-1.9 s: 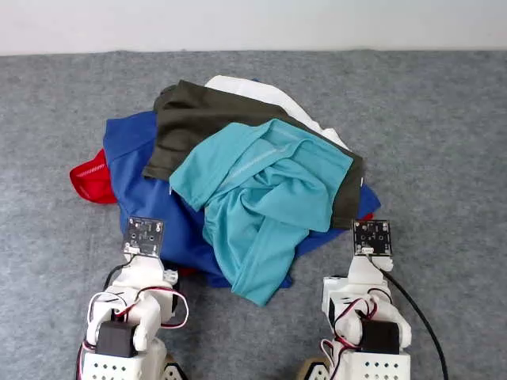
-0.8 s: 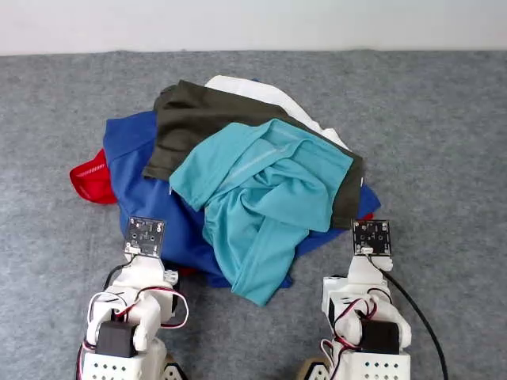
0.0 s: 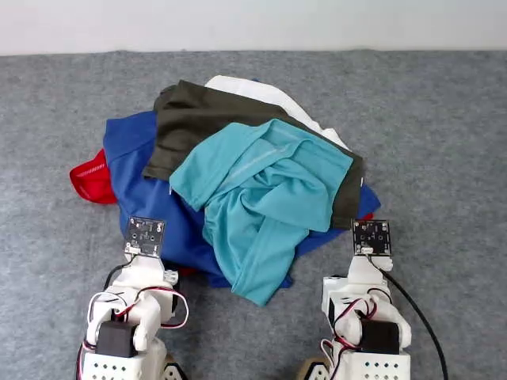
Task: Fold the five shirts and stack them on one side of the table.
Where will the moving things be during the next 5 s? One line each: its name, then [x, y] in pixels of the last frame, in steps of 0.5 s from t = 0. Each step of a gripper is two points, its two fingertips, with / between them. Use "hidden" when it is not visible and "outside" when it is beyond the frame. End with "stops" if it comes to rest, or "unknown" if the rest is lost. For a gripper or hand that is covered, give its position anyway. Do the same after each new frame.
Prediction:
turquoise shirt: [262, 198] [262, 198] [262, 198] [262, 198] [262, 198] [262, 198] [263, 199] [249, 187] [173, 167] [95, 184] [41, 227]
dark olive shirt: [250, 154] [250, 154] [250, 154] [250, 154] [250, 154] [250, 154] [250, 154] [244, 153] [180, 160] [102, 189] [41, 231]
white shirt: [268, 131] [268, 131] [268, 131] [268, 131] [268, 131] [268, 131] [268, 131] [265, 132] [215, 151] [142, 181] [73, 212]
royal blue shirt: [227, 194] [227, 194] [227, 194] [227, 194] [227, 194] [227, 194] [227, 194] [219, 186] [162, 194] [90, 235] [28, 290]
red shirt: [206, 204] [206, 204] [206, 204] [206, 204] [206, 204] [206, 204] [206, 204] [198, 200] [166, 206] [129, 219] [101, 230]
left gripper: [154, 264]/[164, 266] [154, 264]/[164, 266] [154, 264]/[164, 266] [142, 247]/[153, 249] [146, 221]/[158, 226] [191, 206]/[219, 228] [214, 214]/[239, 237] [204, 193]/[216, 204] [116, 166]/[121, 170] outside outside

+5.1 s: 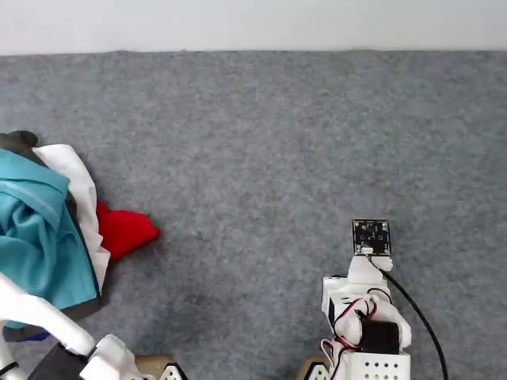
turquoise shirt: [30, 236] [25, 257] [24, 261] [21, 248] [19, 232] [69, 213] [184, 207] [230, 207] [222, 211] stops
royal blue shirt: [16, 301] hidden hidden hidden hidden hidden [6, 313] stops
left gripper: outside [2, 245]/[34, 237] [8, 259]/[47, 254] [11, 242]/[39, 239] [13, 215]/[26, 214] [85, 183]/[91, 186] [222, 171]/[229, 176] [282, 161]/[301, 173] [255, 165]/[274, 179] [273, 179]/[287, 194] [284, 220]/[295, 233]

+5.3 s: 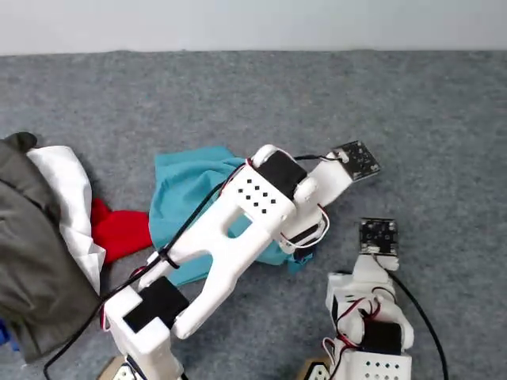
turquoise shirt: [223, 215] [228, 215] [230, 215] [230, 215] [230, 215] [231, 215] [238, 215] [240, 216] [240, 216] [240, 216] [241, 212]
left gripper: [292, 245]/[300, 256] [290, 221]/[297, 229] [283, 211]/[289, 217] [279, 211]/[285, 217] [274, 204]/[281, 210] [260, 191]/[268, 196] [219, 181]/[232, 189] [167, 230]/[192, 248] [159, 265]/[183, 282] [169, 274]/[185, 285] [162, 243]/[171, 249]
right gripper: [356, 270]/[345, 272] [352, 244]/[340, 243] [353, 225]/[341, 222] [347, 200]/[330, 200] [334, 198]/[319, 199] [328, 208]/[319, 209] [348, 187]/[338, 187] [375, 152]/[359, 151] [375, 168]/[357, 168] [375, 191]/[357, 193] [374, 207]/[355, 210]

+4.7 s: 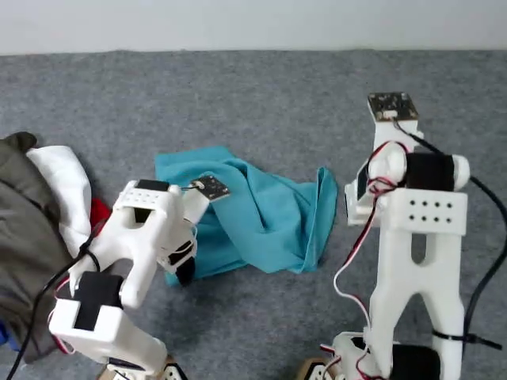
turquoise shirt: [240, 216] [241, 209] [221, 211] [215, 210] [213, 209] [212, 207] [212, 203] [212, 199] stops
left gripper: [174, 276]/[185, 284] [153, 221]/[161, 225] [97, 200]/[103, 203] [84, 204]/[90, 207] [84, 212]/[90, 215] [84, 220]/[90, 222] [86, 221]/[93, 223] [89, 221]/[95, 224] stops
right gripper: [375, 201]/[356, 203] [373, 210]/[354, 214] [332, 210]/[315, 218] [323, 191]/[310, 199] [325, 169]/[314, 174] [326, 146]/[319, 149] [311, 153]/[304, 156] [296, 159]/[289, 164] [280, 166]/[273, 171] [280, 176]/[271, 182] [263, 218]/[255, 225]

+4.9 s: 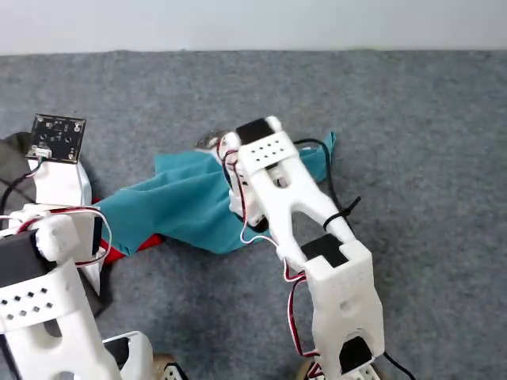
left gripper: [91, 222]/[97, 224] [91, 222]/[97, 224] [91, 222]/[97, 224] [91, 222]/[97, 224] [91, 222]/[97, 224] [91, 222]/[97, 224] [91, 221]/[98, 224] [92, 220]/[98, 223] [80, 220]/[86, 222] [71, 220]/[78, 222] [71, 220]/[78, 222]
right gripper: [266, 222]/[257, 230] [252, 198]/[244, 204] [254, 188]/[244, 196] [252, 219]/[242, 228] [239, 240]/[230, 248] [264, 229]/[257, 235] [290, 229]/[282, 235] [278, 232]/[270, 240] [265, 216]/[257, 224] [250, 182]/[241, 190] [244, 181]/[235, 189]

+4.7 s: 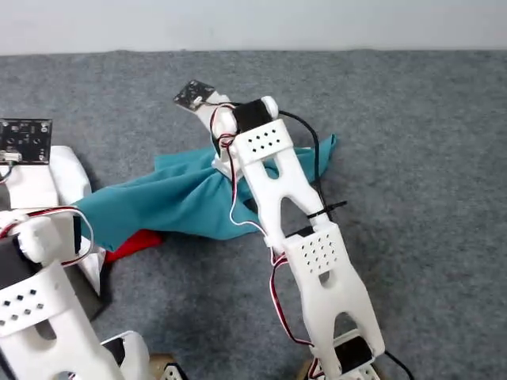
turquoise shirt: [206, 192] [205, 192] [205, 192] [204, 191] [200, 188] [196, 185] [194, 168] [207, 161] [228, 192] [249, 233] [261, 247]
left gripper: [71, 220]/[78, 222] [71, 220]/[78, 222] [71, 220]/[78, 222] [72, 217]/[78, 219] [76, 203]/[83, 205] [79, 189]/[87, 192] [50, 129]/[61, 136] [14, 64]/[29, 77] [66, 97]/[77, 105] [151, 191]/[158, 197] [172, 255]/[189, 268]
right gripper: [243, 167]/[234, 175] [244, 191]/[236, 198] [245, 214]/[237, 221] [249, 226]/[241, 232] [263, 192]/[256, 198] [278, 158]/[270, 164] [315, 125]/[308, 130] [374, 96]/[366, 102] [386, 113]/[378, 119] [360, 159]/[353, 165] [352, 175]/[345, 180]

